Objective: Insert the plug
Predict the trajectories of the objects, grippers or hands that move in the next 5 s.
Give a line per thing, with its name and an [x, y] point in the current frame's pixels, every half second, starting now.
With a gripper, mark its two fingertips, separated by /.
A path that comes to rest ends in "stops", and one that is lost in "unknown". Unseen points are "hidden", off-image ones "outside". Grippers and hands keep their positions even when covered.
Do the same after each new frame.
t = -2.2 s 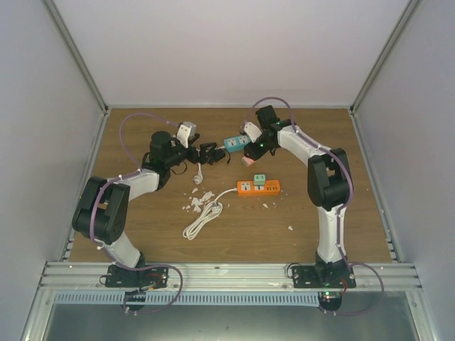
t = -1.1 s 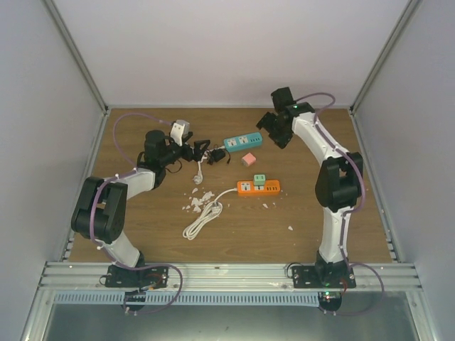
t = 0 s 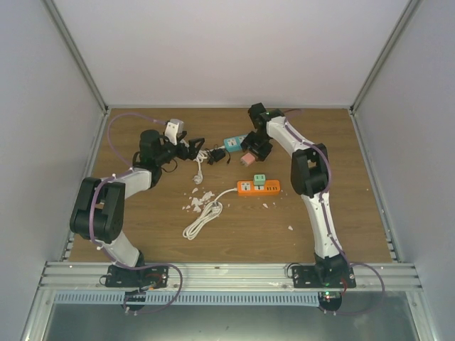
pink cube plug: [248, 160] [249, 163] [249, 163] [249, 163] [248, 163] [252, 162] [258, 162] [266, 158] hidden [242, 170] [235, 175]
robot's left gripper: [185, 133]/[203, 140] [180, 133]/[199, 139] [180, 134]/[198, 140] [180, 134]/[198, 140] [180, 134]/[198, 140] [179, 134]/[197, 140] [179, 134]/[197, 140] [180, 135]/[198, 141] [208, 143]/[217, 151] [231, 152]/[231, 158] [233, 157]/[236, 166]
robot's right gripper: [245, 151]/[257, 160] [249, 157]/[264, 165] [242, 159]/[262, 169] [235, 161]/[255, 172] [237, 159]/[253, 169] [244, 159]/[255, 167] [246, 159]/[259, 165] [258, 157]/[272, 160] [250, 161]/[265, 159] [239, 174]/[252, 169] [230, 186]/[244, 177]

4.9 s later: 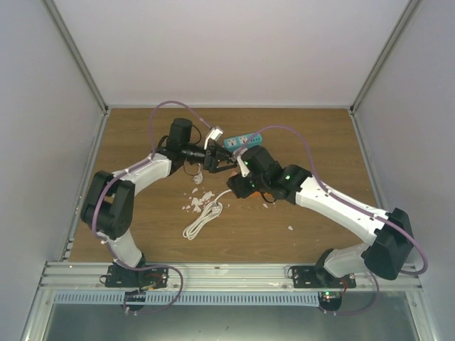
robot's left gripper: [234, 157]/[237, 165] [238, 168]/[243, 177] [244, 175]/[246, 181] [248, 181]/[248, 184] [248, 182]/[248, 185] [247, 180]/[247, 183] [239, 173]/[240, 177] [236, 169]/[236, 176] [235, 173]/[233, 180] [233, 175]/[232, 181] [235, 176]/[232, 183]
robot's right gripper: [229, 184]/[243, 175] [236, 186]/[251, 177] [237, 189]/[251, 179] [236, 191]/[250, 181] [237, 192]/[251, 182] [231, 190]/[254, 175] [243, 173]/[268, 164] [230, 187]/[242, 177] [227, 187]/[234, 178] [228, 189]/[231, 184] [229, 189]/[233, 185]

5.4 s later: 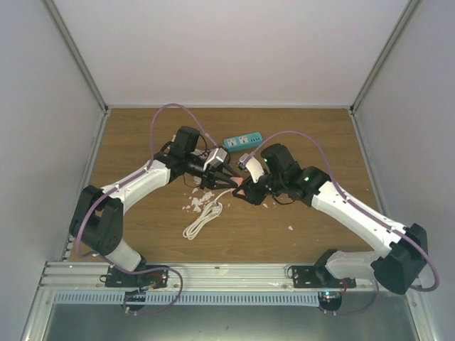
pink cube plug: [237, 182] [238, 183] [240, 182] [247, 184] [245, 178] [246, 178] [246, 176] [245, 176] [242, 181] [245, 181] [247, 183]
robot's left gripper: [239, 179]/[237, 186] [240, 179]/[237, 188] [239, 185]/[238, 190] [248, 178]/[249, 183] [241, 173]/[244, 178] [243, 176]/[246, 181] [245, 174]/[248, 179] [242, 172]/[244, 177] [240, 177]/[242, 183] [244, 174]/[245, 180] [245, 180]/[247, 186]
robot's right gripper: [235, 192]/[239, 188] [238, 192]/[242, 188] [237, 196]/[252, 184] [278, 157]/[307, 156] [298, 152]/[328, 158] [295, 153]/[325, 158] stops

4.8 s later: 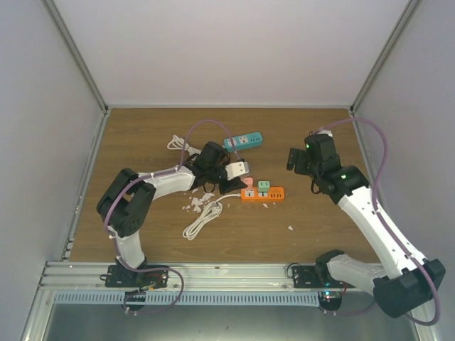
pink cube plug: [247, 183] [248, 183] [250, 184] [252, 184] [255, 184] [257, 184] [263, 179] [272, 172] [282, 165] [286, 163] [287, 163]
orange power strip: [262, 193] [262, 193] [263, 193] [265, 193] [267, 193] [269, 193] [275, 187] [284, 179] [293, 172] [298, 168] [299, 168]
green cube plug: [264, 186] [264, 186] [264, 186] [266, 186] [269, 185] [270, 185] [276, 179] [284, 171] [294, 163] hidden hidden
orange strip's white cord: [203, 220] [203, 220] [204, 219] [204, 218] [206, 217] [207, 216] [214, 212] [224, 206] [235, 199] [241, 196] [242, 195]
robot's left gripper: [245, 180]/[246, 186] [247, 180]/[248, 186] [248, 182]/[249, 188] [250, 181]/[251, 187] [253, 182]/[254, 187] [254, 182]/[255, 187] [258, 180]/[259, 186] [269, 170]/[271, 175] [280, 163]/[283, 168] [283, 160]/[289, 169] [271, 159]/[282, 179]

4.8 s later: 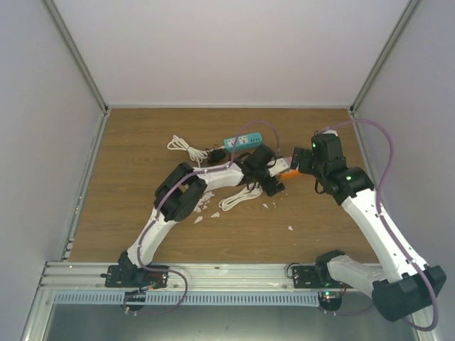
teal power strip: [242, 141] [242, 141] [242, 141] [242, 141] [242, 142] [239, 148] [244, 158] [246, 168] [248, 174] [247, 176] hidden
black power adapter: [218, 155] [218, 155] [218, 155] [218, 155] [217, 156] [215, 165] [218, 178] [220, 188] [220, 192] stops
teal strip's white cord: [191, 153] [191, 153] [191, 153] [191, 153] [190, 154] [189, 156] [193, 164] [197, 169] [197, 173] stops
robot's left gripper: [273, 170]/[285, 189] [241, 116]/[256, 133] [235, 121]/[249, 135] [230, 133]/[243, 147] [231, 141]/[239, 150] [227, 151]/[235, 158] [231, 162]/[240, 169] [232, 173]/[241, 180] [224, 167]/[241, 180] [186, 127]/[207, 133] [174, 128]/[193, 133]
robot's right gripper: [296, 153]/[325, 158] [297, 153]/[326, 158] [296, 153]/[325, 158] [295, 153]/[324, 158] [295, 153]/[324, 158] [293, 152]/[322, 157] [292, 151]/[321, 156] [291, 152]/[320, 157] [287, 155]/[314, 159] [254, 173]/[279, 168] [229, 195]/[245, 175]

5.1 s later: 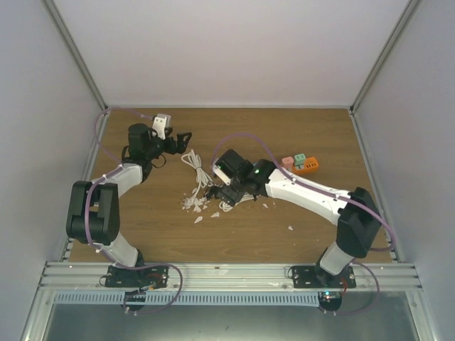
black power adapter: [220, 193] hidden hidden [218, 193] [218, 192] [217, 180] [213, 187] [210, 199] [208, 202] stops
robot's right gripper: [223, 195]/[237, 174] [210, 208]/[216, 193] [216, 207]/[222, 193] [216, 200]/[223, 186] [218, 198]/[223, 186] [214, 184]/[219, 173] [211, 180]/[218, 164] [212, 216]/[218, 199] [208, 208]/[213, 191] [204, 205]/[208, 189] [207, 209]/[212, 195]

